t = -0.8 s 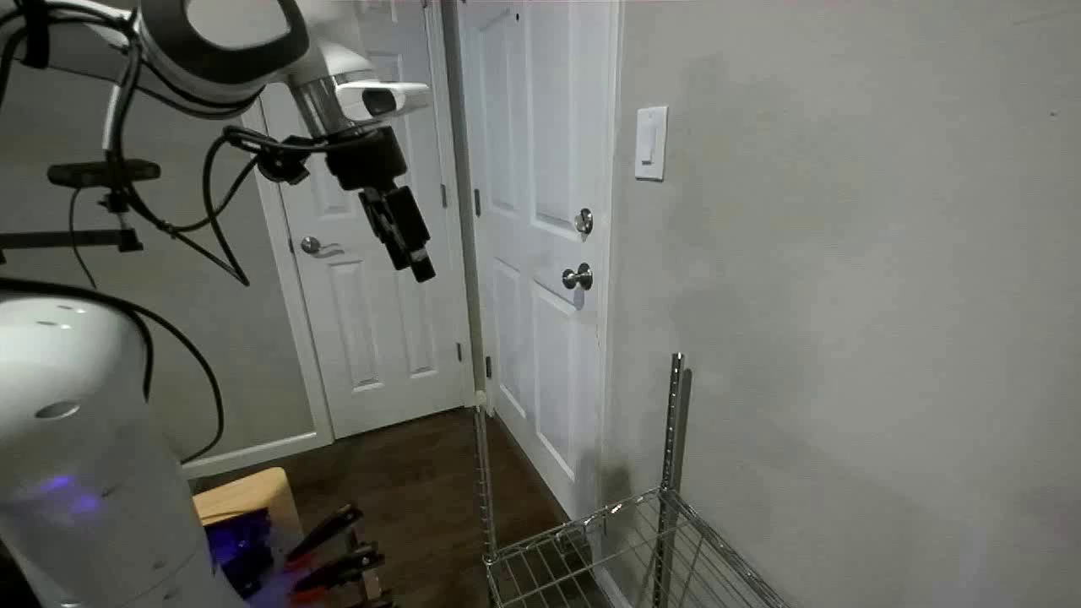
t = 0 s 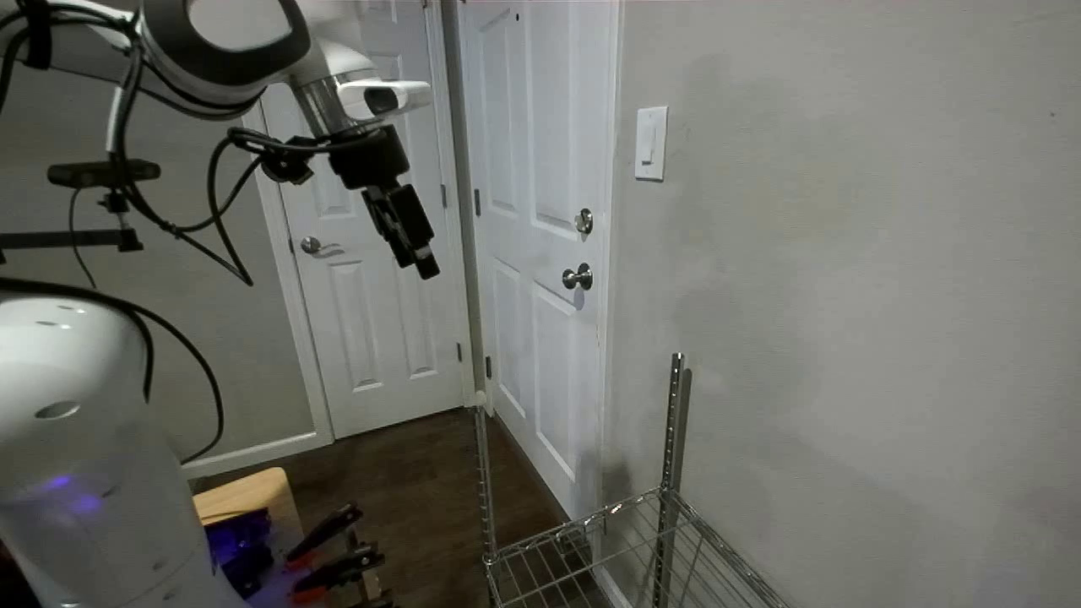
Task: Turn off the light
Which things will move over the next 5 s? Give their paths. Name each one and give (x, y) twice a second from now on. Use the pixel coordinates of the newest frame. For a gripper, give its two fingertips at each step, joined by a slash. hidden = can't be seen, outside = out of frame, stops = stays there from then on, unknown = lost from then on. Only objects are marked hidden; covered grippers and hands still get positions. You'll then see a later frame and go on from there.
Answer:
black gripper: (431, 275)/(407, 265) (494, 251)/(466, 243) (552, 225)/(520, 221) (578, 190)/(546, 193) (588, 179)/(569, 182) (601, 174)/(595, 173) (612, 170)/(608, 168) (625, 166)/(622, 162) (636, 164)/(632, 160) (641, 168)/(638, 165) (646, 172)/(643, 169)

